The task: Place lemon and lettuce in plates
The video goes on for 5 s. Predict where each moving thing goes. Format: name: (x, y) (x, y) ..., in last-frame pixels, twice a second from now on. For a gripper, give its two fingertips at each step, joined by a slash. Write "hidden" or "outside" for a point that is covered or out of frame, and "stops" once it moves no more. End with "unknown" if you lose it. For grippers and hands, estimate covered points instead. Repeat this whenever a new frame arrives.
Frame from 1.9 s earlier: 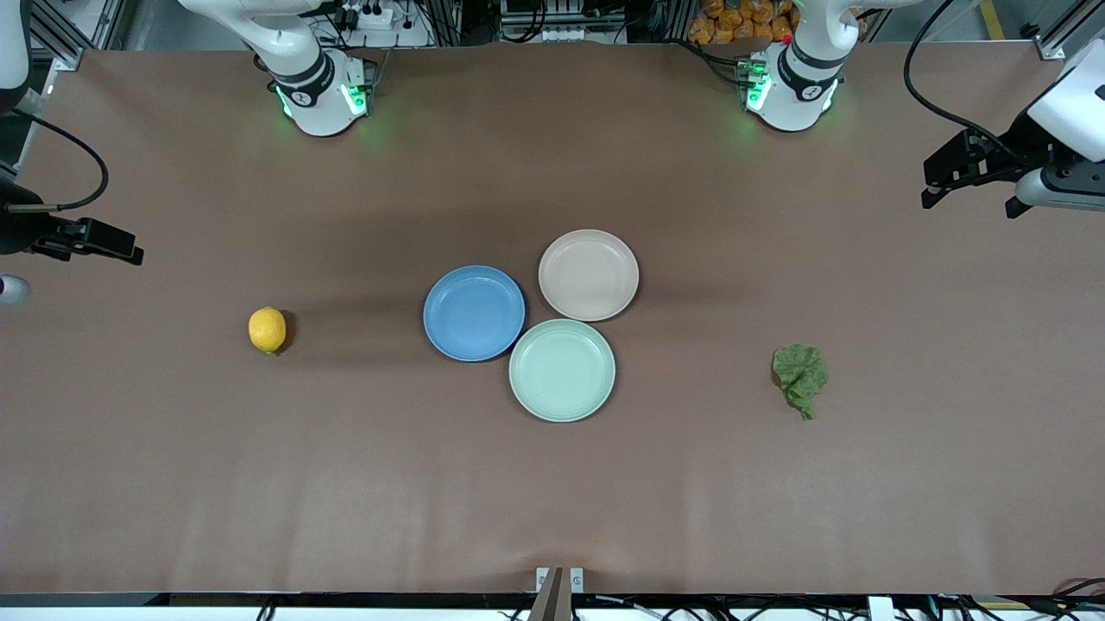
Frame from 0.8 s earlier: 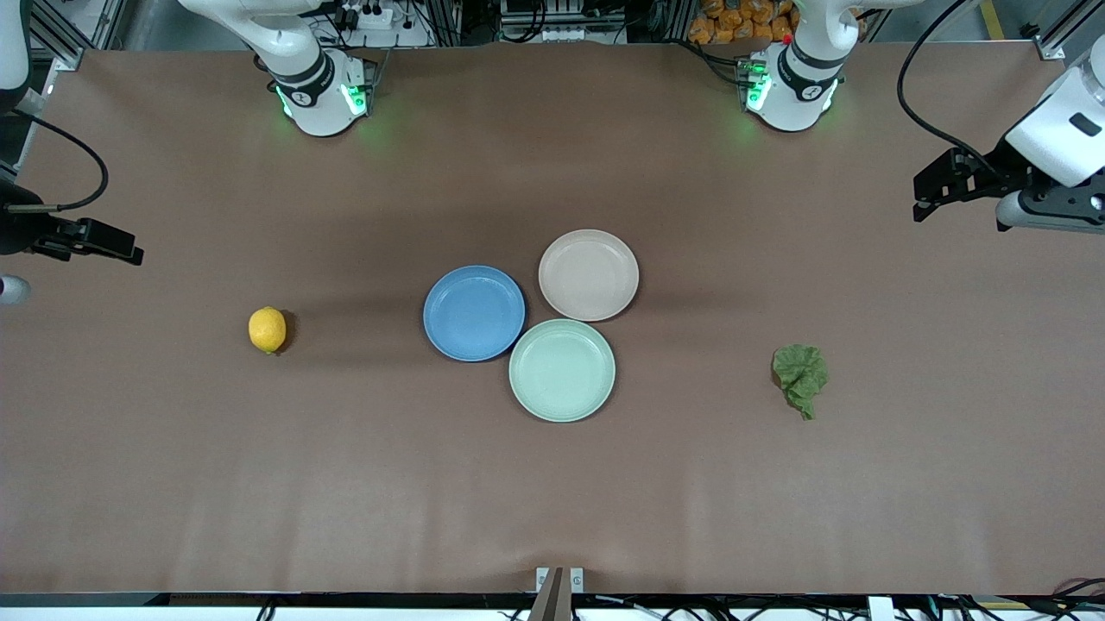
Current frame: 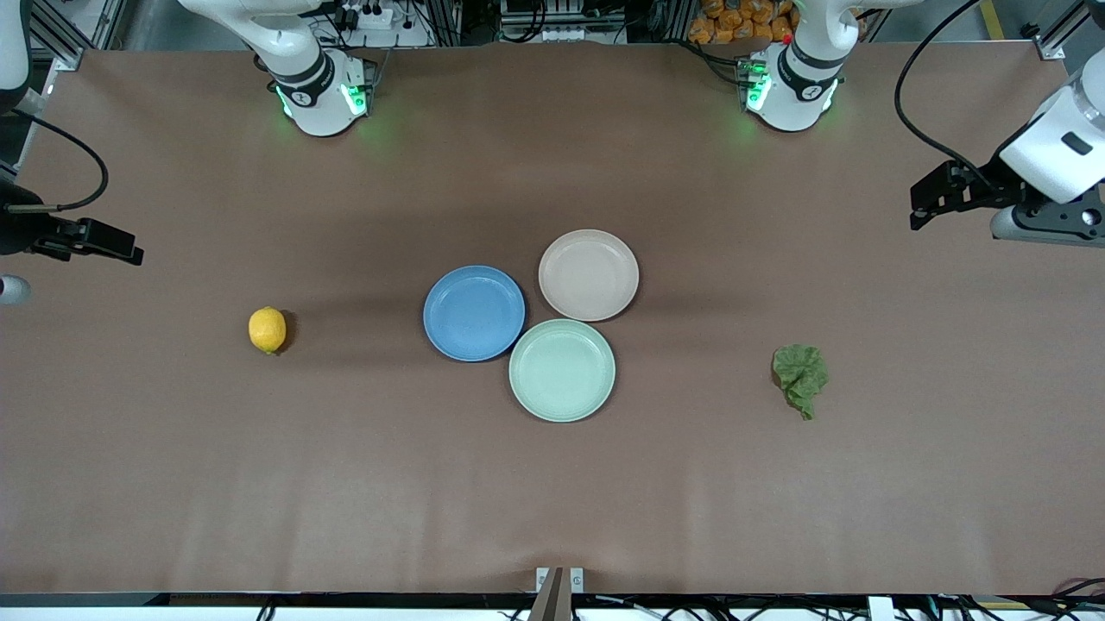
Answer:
robot's left gripper: (915, 226)/(990, 233) (902, 260)/(972, 266) (884, 334)/(944, 336) (848, 375)/(901, 372) (822, 393)/(869, 381) (802, 393)/(849, 382) (791, 388)/(836, 379) (780, 384)/(825, 376) (779, 383)/(823, 375) (784, 388)/(804, 382) (794, 390)/(796, 389)
robot's right gripper: (73, 254)/(138, 258) (73, 254)/(138, 258) (73, 254)/(139, 258) (81, 265)/(145, 269) (131, 298)/(188, 301) (175, 317)/(226, 320) (198, 323)/(246, 326) (219, 325)/(264, 328) (229, 325)/(273, 328) (236, 326)/(279, 329) (248, 330)/(289, 333)

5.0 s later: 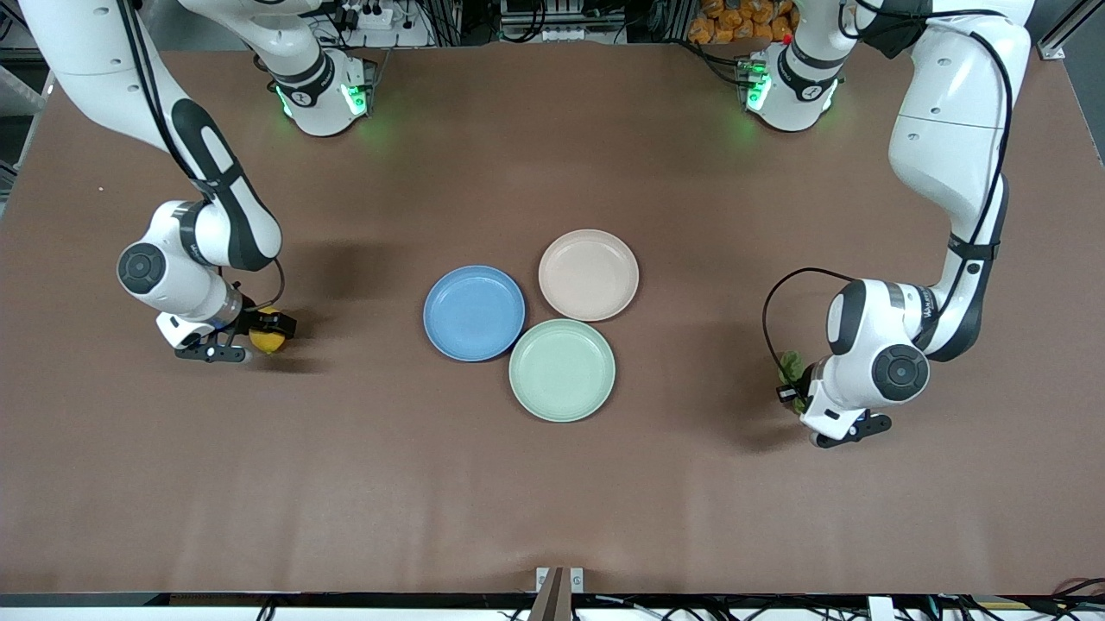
yellow lemon: (266, 330) (266, 330) (266, 330) (270, 336) (290, 340) (352, 333) (413, 326) (450, 321) (468, 318) stops
green lettuce leaf: (803, 379) (767, 367) (731, 355) hidden hidden hidden (578, 281) stops
robot's left gripper: (794, 389)/(796, 389) (780, 393)/(782, 393) (733, 369)/(735, 369) (645, 331)/(647, 330) (580, 282)/(582, 281) (572, 284)/(592, 275) (593, 320)/(634, 298) (667, 364)/(710, 341) (699, 378)/(741, 353) (719, 358)/(759, 333) (746, 347)/(792, 328)
robot's right gripper: (247, 330)/(289, 333) (254, 331)/(291, 333) (261, 331)/(287, 333) (252, 334)/(280, 335) (282, 343)/(311, 340) (346, 344)/(375, 336) (401, 336)/(429, 325) (445, 331)/(472, 320) (455, 326)/(481, 317) (446, 323)/(486, 311) (428, 317)/(474, 307)

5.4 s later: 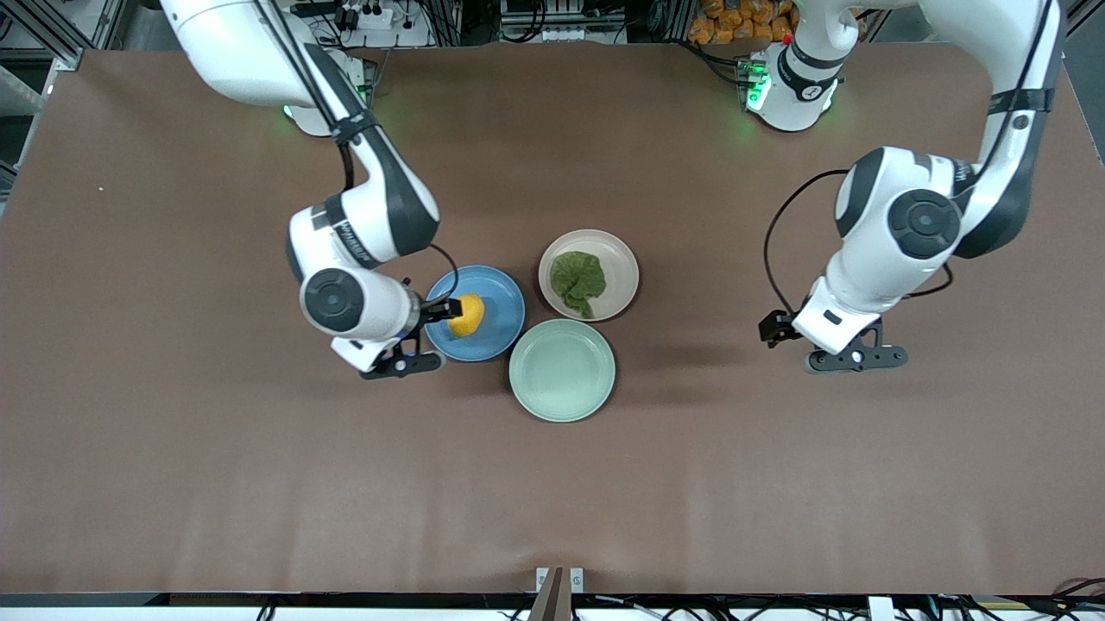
robot's left gripper: (773, 343)/(827, 340) (816, 335)/(876, 342) (832, 326)/(895, 333) (867, 282)/(937, 288) (860, 234)/(932, 245) (879, 230)/(953, 240) (877, 234)/(952, 245) stops
robot's right gripper: (400, 321)/(449, 313) (329, 329)/(379, 322) (236, 336)/(287, 330) (142, 333)/(198, 334) (94, 317)/(158, 317) (70, 258)/(138, 257) (73, 233)/(141, 230) (87, 228)/(154, 223) (84, 230)/(151, 227) (79, 236)/(146, 233) (68, 235)/(138, 234)

